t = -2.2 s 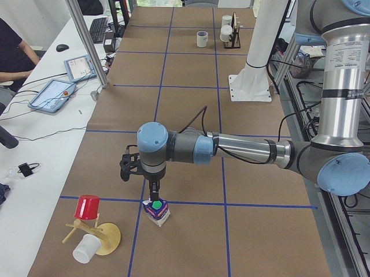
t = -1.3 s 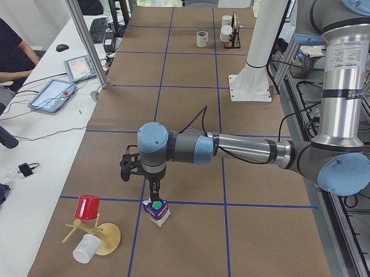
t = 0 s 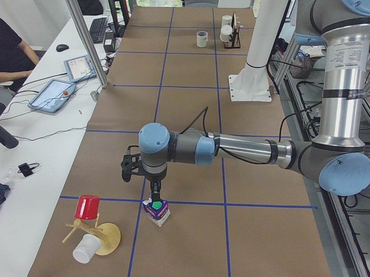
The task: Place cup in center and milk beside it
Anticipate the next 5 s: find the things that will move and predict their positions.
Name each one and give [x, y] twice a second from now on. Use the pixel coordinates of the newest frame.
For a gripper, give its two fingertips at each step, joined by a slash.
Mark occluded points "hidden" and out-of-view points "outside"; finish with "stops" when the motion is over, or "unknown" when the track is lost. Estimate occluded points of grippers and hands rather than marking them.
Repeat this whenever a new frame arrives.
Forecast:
white mug: [202, 39] [202, 39] [202, 39] [202, 39] [202, 39] [202, 39] [202, 39] [202, 39] [200, 38] [199, 37] [191, 42]
robot's left gripper: [156, 198]/[156, 176] [157, 199]/[157, 177] [153, 197]/[154, 175] [148, 199]/[150, 178] stops
robot's right gripper: [185, 7]/[187, 2] [182, 6]/[184, 1] [180, 5]/[182, 0] [175, 8]/[176, 5] [180, 19]/[177, 16] [190, 30]/[185, 28] [200, 33]/[194, 32] [202, 35]/[196, 33] [200, 37]/[198, 36] [198, 35]/[198, 35] [186, 31]/[186, 31]

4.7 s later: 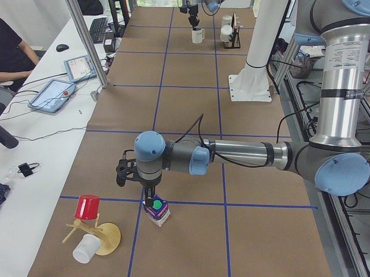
white mug: [198, 36] [185, 49] [173, 61] [162, 73] [161, 77] stops
robot's left gripper: [150, 202]/[151, 180] [149, 202]/[151, 180] [149, 202]/[151, 180] [149, 203]/[151, 181] [149, 203]/[150, 181] [148, 202]/[150, 180] [146, 199]/[153, 178] [151, 209]/[163, 190] [149, 212]/[162, 193] stops
robot's right gripper: [196, 33]/[195, 33] [178, 30]/[178, 30] [170, 47]/[170, 47] [162, 70]/[162, 69] [162, 74]/[162, 73] [161, 74]/[162, 69] [158, 64]/[161, 58] [159, 59]/[162, 53] [160, 58]/[162, 52] stops

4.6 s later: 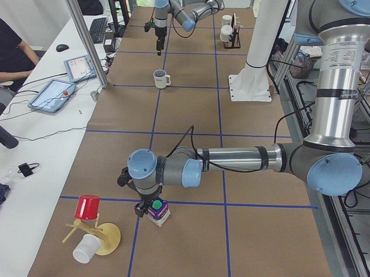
blue and white milk carton: [157, 212] [157, 212] [157, 212] [151, 196] [144, 172] [144, 135] [153, 109] [161, 88] [160, 86] [159, 84] [158, 83]
robot's left gripper: [146, 212]/[159, 193] [147, 211]/[160, 193] [150, 214]/[163, 196] [150, 207]/[157, 196] [138, 176]/[144, 167] [138, 130]/[142, 122] [153, 98]/[154, 92] [160, 84]/[160, 78] [158, 75]/[158, 70] [156, 77]/[156, 72] [158, 78]/[158, 74]
robot's right gripper: [160, 57]/[163, 51] [162, 55]/[164, 49] [161, 47]/[163, 42] [159, 32]/[160, 28] [163, 20]/[164, 16] [174, 10]/[173, 6] [177, 9]/[176, 3] [178, 9]/[179, 4] stops

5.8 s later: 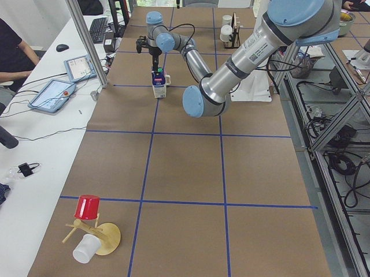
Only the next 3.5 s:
robot's left gripper: [156, 74]/[157, 64] [153, 81]/[155, 71] [149, 117]/[154, 105] [147, 164]/[152, 148] [153, 194]/[154, 175] [158, 199]/[158, 179] stops

